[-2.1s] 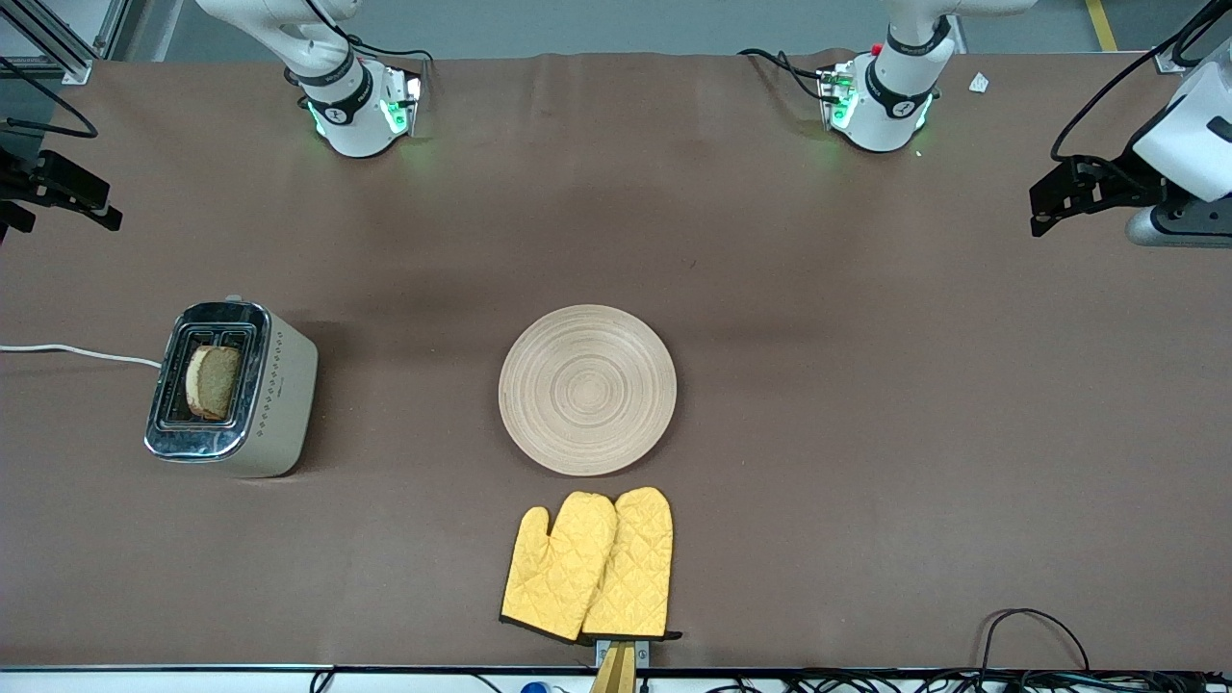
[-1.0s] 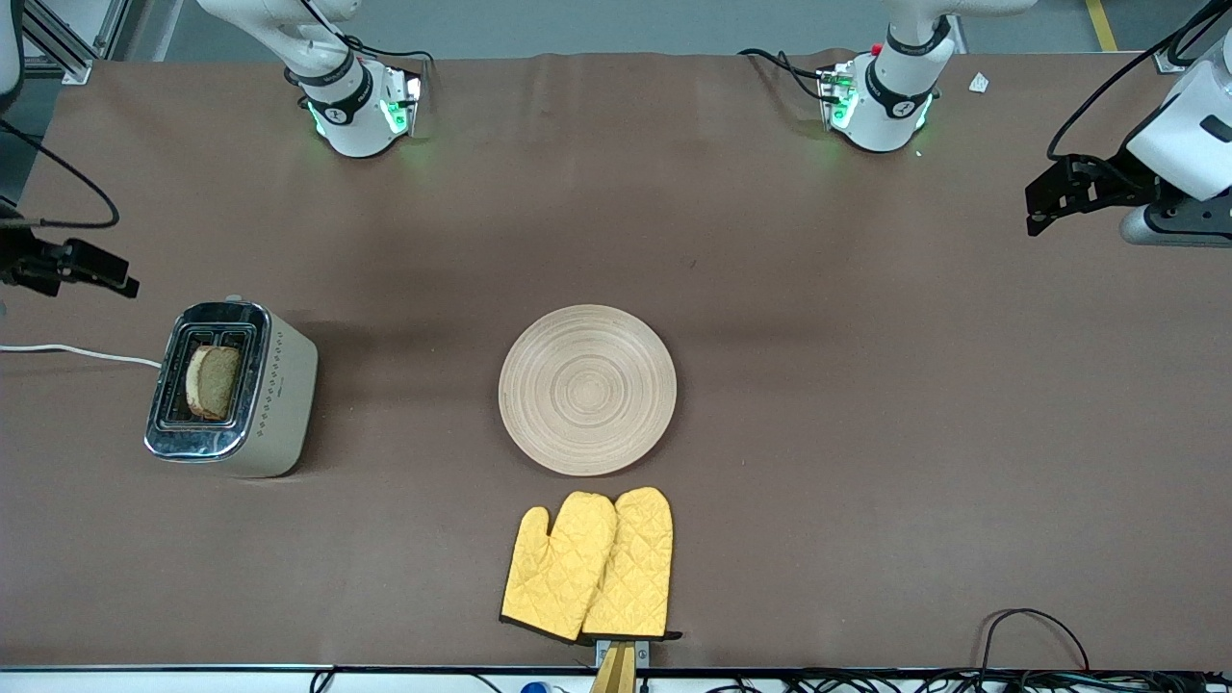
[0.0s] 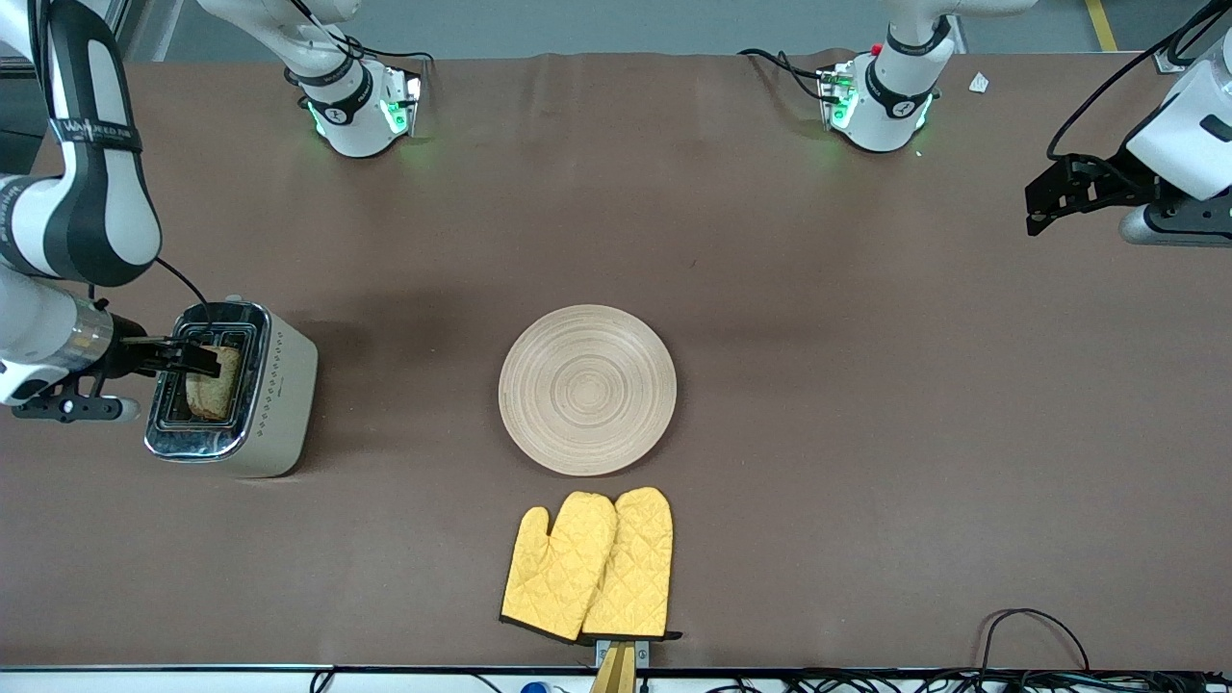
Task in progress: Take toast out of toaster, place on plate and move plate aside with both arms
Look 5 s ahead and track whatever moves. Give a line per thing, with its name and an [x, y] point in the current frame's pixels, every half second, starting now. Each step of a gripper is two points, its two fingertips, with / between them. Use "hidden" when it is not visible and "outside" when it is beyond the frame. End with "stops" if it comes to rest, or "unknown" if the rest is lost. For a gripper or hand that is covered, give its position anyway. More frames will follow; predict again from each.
slice of toast: [219, 383] [219, 383] [212, 375] [219, 343] [339, 352] [456, 363] [538, 364] [577, 378] [572, 394] [565, 388] [550, 382]
robot's left gripper: [1033, 228]/[1122, 233] [1034, 229]/[1123, 233] [1035, 229]/[1124, 233] [1035, 229]/[1125, 233] [1035, 229]/[1125, 233] [1036, 229]/[1125, 233] [1036, 229]/[1125, 233] [1033, 228]/[1121, 233] [1028, 227]/[1115, 233] [1027, 227]/[1114, 233] [1017, 230]/[1094, 248]
robot's right gripper: [153, 370]/[212, 371] [183, 378]/[216, 379] [182, 370]/[189, 370] [187, 331]/[194, 331] [307, 342]/[313, 344] [432, 354]/[437, 355] [515, 351]/[519, 353] [557, 368]/[561, 370] [549, 387]/[553, 386] [538, 380]/[541, 380] [507, 378]/[523, 376]

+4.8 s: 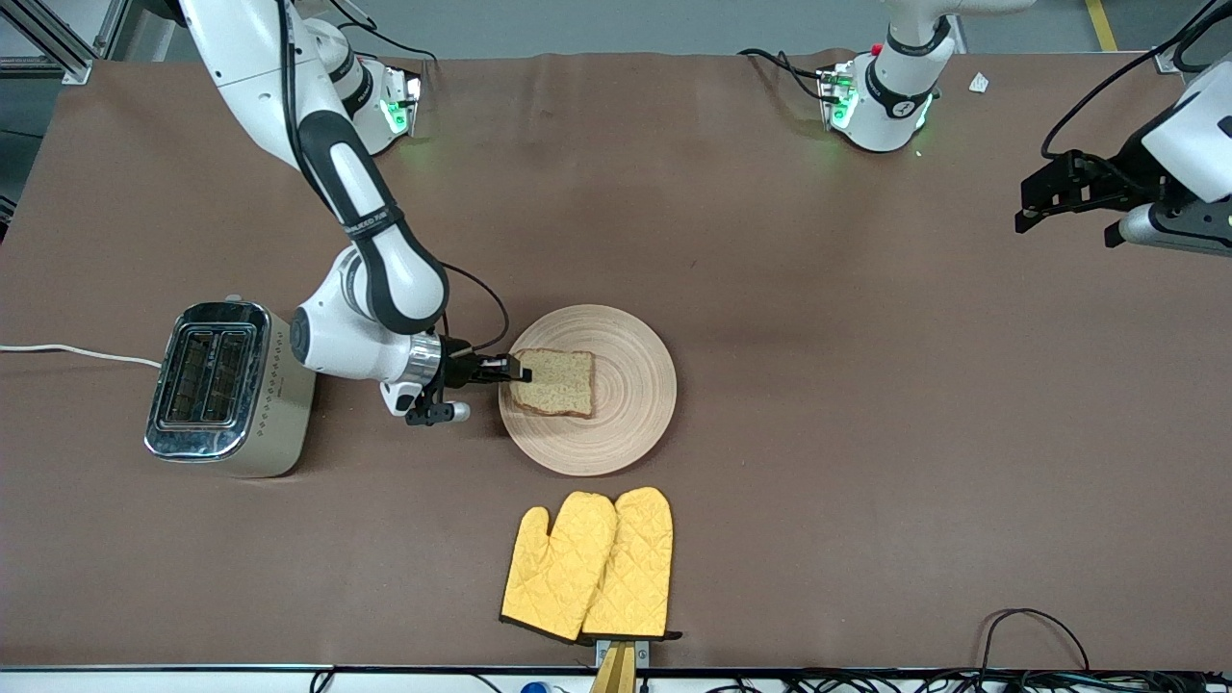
robot's left gripper: [1021, 226]/[1103, 239] [991, 232]/[1059, 255] [957, 238]/[1013, 266] [888, 287]/[931, 316] [772, 368]/[801, 397] [697, 395]/[714, 417] [675, 396]/[690, 411] [660, 391]/[672, 402] [660, 394]/[667, 399] stops
robot's right gripper: [524, 377]/[530, 376] [488, 373]/[519, 371] [421, 364]/[464, 364] [257, 335]/[307, 336] [122, 289]/[193, 285] [52, 263]/[129, 257] [50, 248]/[135, 247] [43, 243]/[128, 242] stops

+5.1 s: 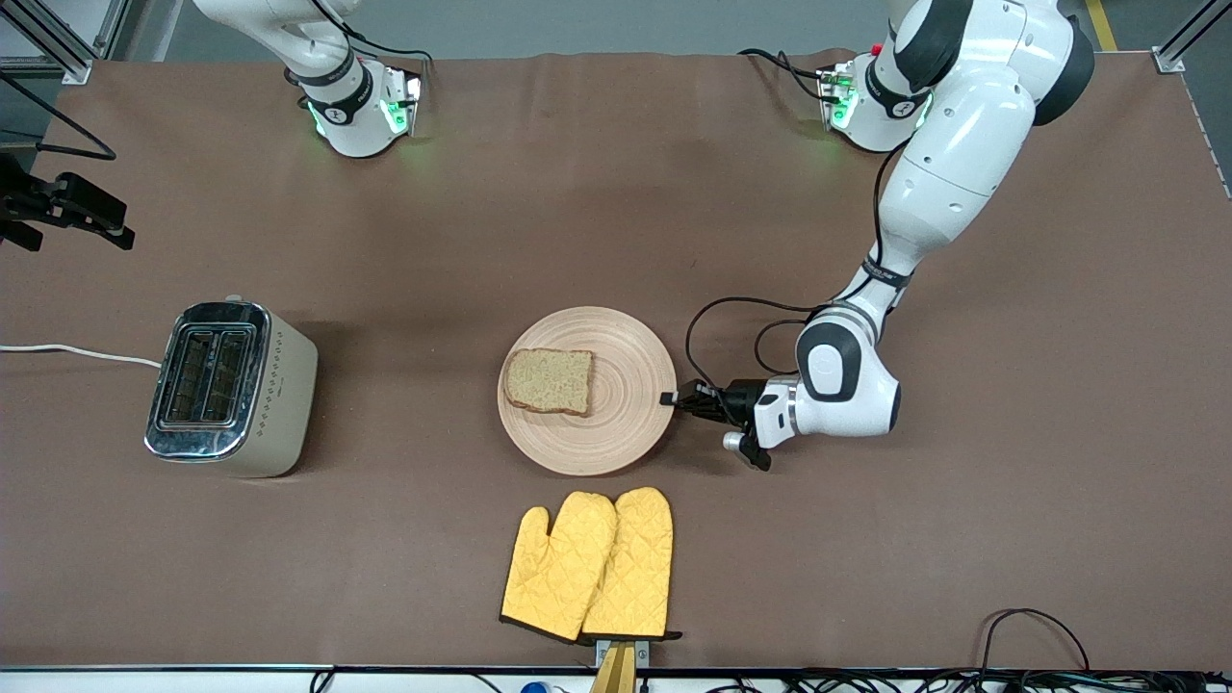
slice of toast: [551, 381] [568, 399] [633, 413] [749, 424] [829, 429] [845, 419] [856, 415] stops
round wooden plate: [587, 391] [610, 408] [679, 424] [795, 430] [877, 433] [890, 422] [900, 417] stops
robot's left gripper: [660, 399]/[662, 400] [688, 413]/[690, 415] [767, 428]/[768, 429] [882, 430]/[882, 431] [961, 426]/[961, 427] [967, 416]/[967, 417] [980, 406]/[980, 407] [981, 411]/[981, 412] [1025, 414]/[1033, 426] [1070, 413]/[1093, 437] [1073, 408]/[1124, 431]

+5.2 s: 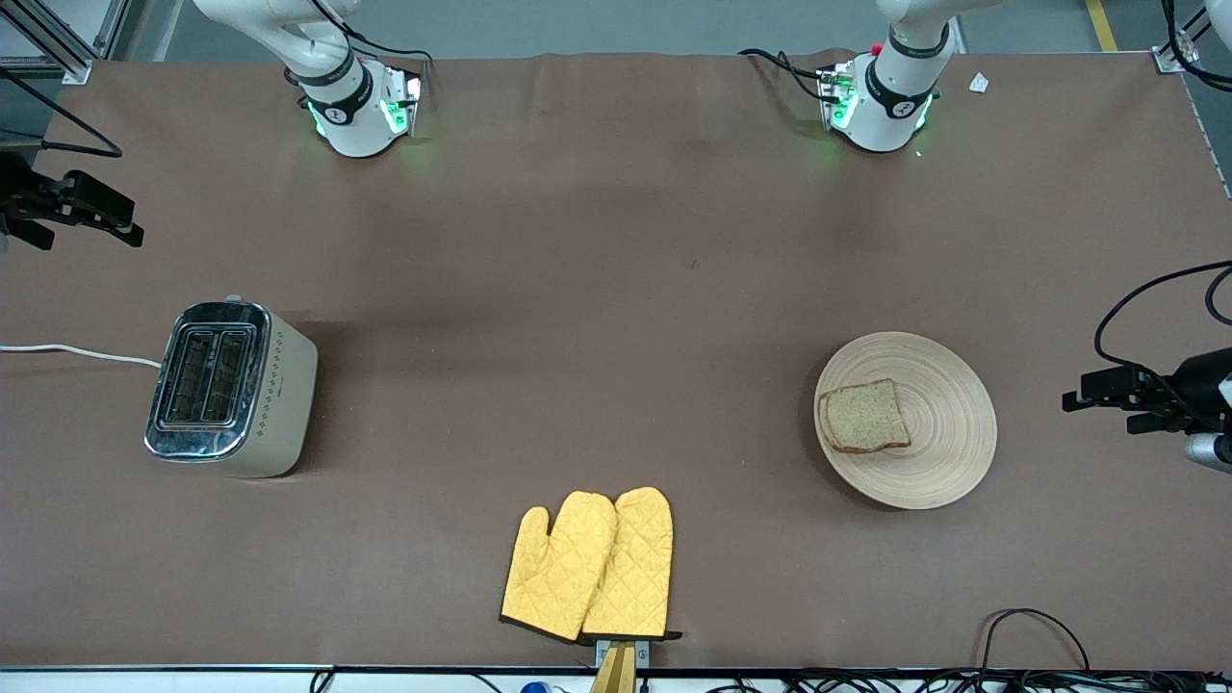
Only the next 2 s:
robot's left gripper: [1067, 404]/[1126, 425] [1030, 349]/[1104, 358] [1012, 285]/[1094, 294] [1032, 223]/[1125, 233] [1035, 189]/[1125, 196]

